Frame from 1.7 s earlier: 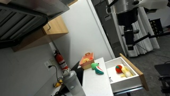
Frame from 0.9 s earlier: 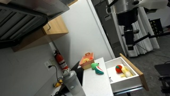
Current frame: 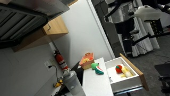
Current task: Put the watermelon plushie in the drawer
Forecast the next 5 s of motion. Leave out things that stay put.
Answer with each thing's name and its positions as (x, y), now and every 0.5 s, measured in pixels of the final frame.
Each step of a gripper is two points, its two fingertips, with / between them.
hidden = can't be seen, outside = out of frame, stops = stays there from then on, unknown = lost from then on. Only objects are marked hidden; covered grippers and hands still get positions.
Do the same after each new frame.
gripper: (129, 46)/(130, 56) (123, 52)/(123, 62) (118, 56)/(115, 65) (113, 60)/(110, 70) (112, 62)/(108, 71) (112, 62)/(108, 71) (111, 60)/(106, 69) (112, 62)/(106, 70) (111, 63)/(105, 71) (111, 63)/(105, 71) (112, 64)/(106, 72)

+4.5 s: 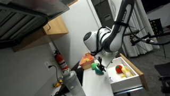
watermelon slice plushie: (99, 70) (99, 70) (99, 70) (99, 70) (99, 71) (98, 69) (97, 66) (101, 61) (109, 59) (114, 60) (116, 71)
gripper: (111, 63)/(105, 71) (112, 64)/(106, 72) (108, 64)/(101, 72) (104, 66)/(97, 72) (102, 68)/(96, 74) (99, 71)/(97, 73) (98, 68)/(97, 68) (103, 63)/(102, 63) (110, 61)/(109, 61) (114, 60)/(114, 62) (117, 58)/(114, 63)

